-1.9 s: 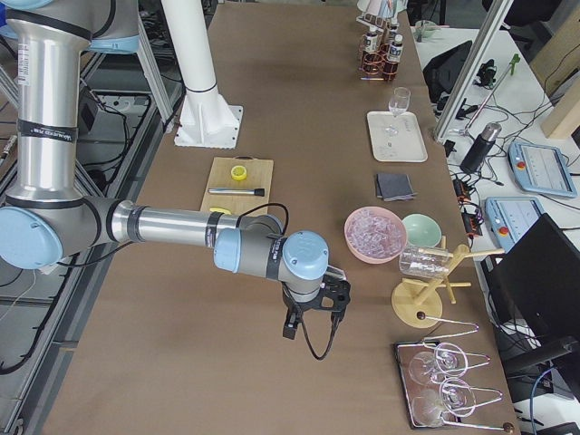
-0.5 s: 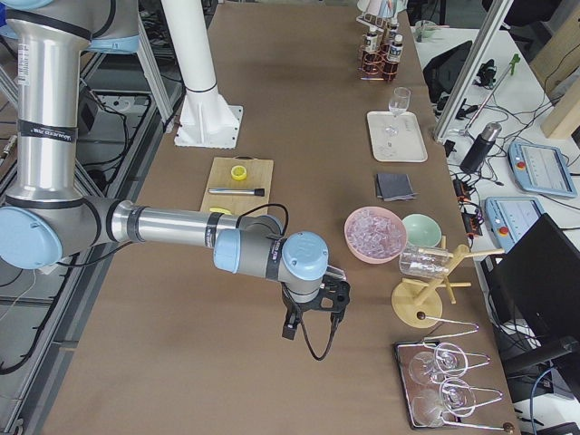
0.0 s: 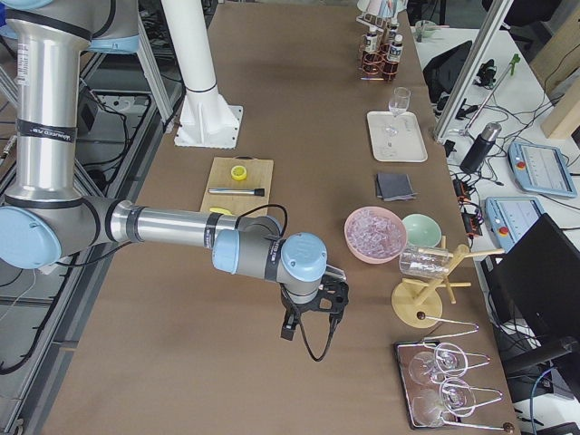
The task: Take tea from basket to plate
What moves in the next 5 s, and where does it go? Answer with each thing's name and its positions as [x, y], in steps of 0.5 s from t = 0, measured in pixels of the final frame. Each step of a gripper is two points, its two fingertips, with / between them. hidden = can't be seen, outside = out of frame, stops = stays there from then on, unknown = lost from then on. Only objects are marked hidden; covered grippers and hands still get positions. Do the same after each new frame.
robot's left gripper: outside/[320, 4] outside/[320, 4] outside/[320, 4] outside/[320, 4] outside/[320, 4] outside/[320, 3] outside/[320, 2] outside/[322, 2] outside/[326, 1] outside outside
robot's right gripper: [300, 298]/[290, 330] [299, 298]/[289, 331] [299, 299]/[288, 332] [295, 302]/[284, 334] [294, 303]/[283, 335] [292, 303]/[281, 336] [289, 305]/[278, 337] [288, 307]/[276, 340] stops

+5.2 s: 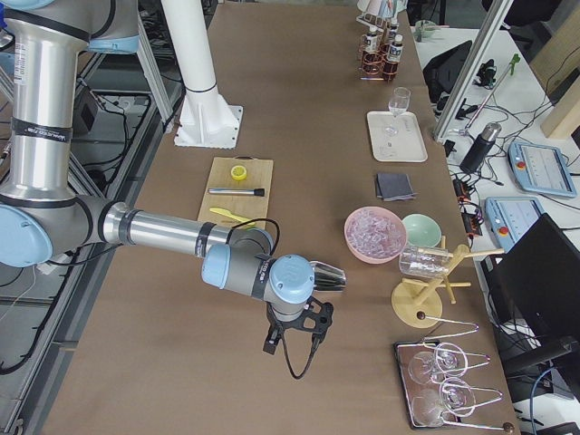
copper wire basket: [379, 54] [379, 54] [379, 54] [379, 54] [379, 54] [376, 51] [373, 48] [366, 42] [349, 32] [337, 48] [326, 65]
tea bottle with white cap: [392, 59] [392, 59] [392, 59] [392, 59] [392, 59] [390, 56] [387, 52] [380, 47] [363, 38] [351, 53] [339, 70]
tea bottle with white cap: [370, 51] [370, 51] [370, 51] [370, 51] [370, 51] [367, 46] [365, 42] [359, 36] [342, 26] [330, 41] [318, 58]
tea bottle with white cap: [389, 43] [389, 43] [389, 43] [389, 43] [389, 43] [386, 39] [383, 36] [376, 30] [360, 20] [348, 34] [337, 49]
robot's left gripper: outside outside [404, 1]/[384, 5] [403, 3]/[384, 7] [400, 4]/[382, 7] [398, 6]/[382, 8] [390, 7]/[385, 8] outside outside outside [336, 7]/[331, 7]
robot's right gripper: [286, 311]/[273, 343] [285, 313]/[272, 345] [283, 315]/[270, 347] [283, 316]/[269, 348] [283, 316]/[269, 348] [283, 316]/[269, 348] [282, 317]/[268, 349] [282, 317]/[269, 349] [283, 315]/[270, 347] [289, 310]/[276, 342] [296, 294]/[285, 326]

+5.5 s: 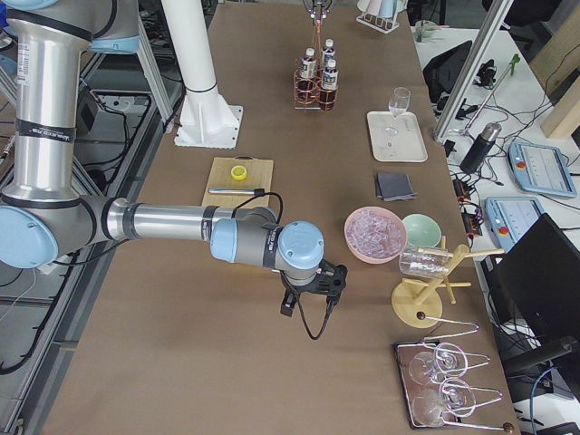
copper wire basket: [314, 82] [308, 95] [302, 107] [299, 112] stops
tea bottle with white cap: [328, 87] [321, 101] [315, 114] [311, 118] [308, 121] [308, 121] [308, 120] [308, 119] [311, 112] [314, 105] [323, 100]
tea bottle with white cap: [306, 75] [300, 89] [293, 102] [289, 106] stops
tea bottle with white cap: [326, 64] [320, 77] [314, 89] [310, 93] stops
robot's left gripper: [320, 30]/[314, 30] [310, 50]/[304, 50] [304, 58]/[298, 58] [304, 65]/[299, 65] stops
robot's right gripper: [302, 273]/[291, 305] [310, 234]/[295, 260] [329, 191]/[314, 211] [337, 148]/[320, 163] [330, 120]/[316, 134] [322, 101]/[308, 114] [320, 95]/[308, 107] [322, 94]/[311, 105] [318, 96]/[311, 103] [317, 94]/[312, 98] [330, 72]/[324, 78]

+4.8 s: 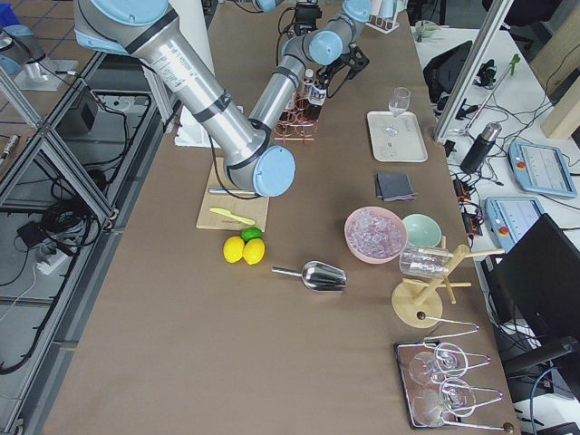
copper wire basket: [297, 115] [300, 113] [307, 106] [320, 90] [329, 70] [337, 50] [352, 40] [366, 30] [374, 37] [381, 43] [384, 46]
tea bottle with white cap: [315, 100] [337, 102] [360, 110] [383, 127] [394, 135] stops
tea bottle with white cap: [286, 109] hidden hidden [315, 73] [321, 63] [331, 44] [344, 36] [357, 28] [365, 34] [373, 38] [375, 42]
tea bottle with white cap: [306, 95] [309, 96] [315, 90] [327, 73] [338, 56] [347, 39] [361, 31] [374, 24] [382, 29] [388, 34] [391, 37]
robot's left gripper: [306, 65]/[301, 64] [306, 62]/[301, 62] [304, 54]/[299, 53] [317, 38]/[311, 39] [336, 14]/[331, 15] outside/[349, 0] outside outside outside outside outside
robot's right gripper: [326, 80]/[320, 85] [340, 70]/[335, 76] [375, 89]/[371, 95] [397, 109]/[395, 115] [401, 113]/[400, 119] [403, 101]/[402, 115] [398, 87]/[397, 105] [378, 111]/[379, 131] [334, 197]/[338, 222] [311, 268]/[314, 299] [310, 278]/[313, 310]

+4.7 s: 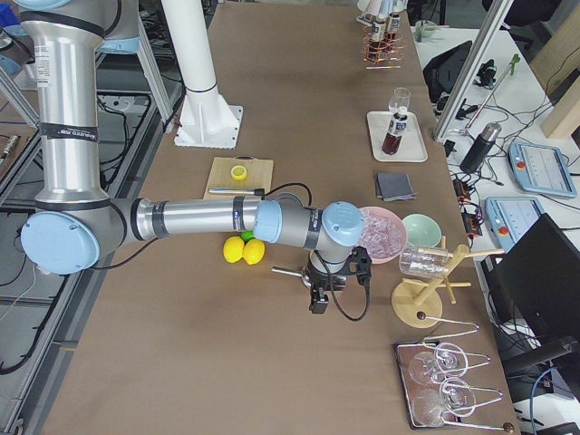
robot's left gripper: outside outside/[389, 1] [395, 2]/[391, 4] outside/[387, 3] outside/[386, 2] outside outside outside outside outside outside
robot's right gripper: [310, 276]/[313, 307] [311, 278]/[313, 310] [311, 279]/[313, 310] [305, 285]/[306, 317] [304, 287]/[305, 319] [303, 287]/[304, 319] [303, 287]/[304, 319] [303, 286]/[304, 318] [302, 288]/[302, 320] stops

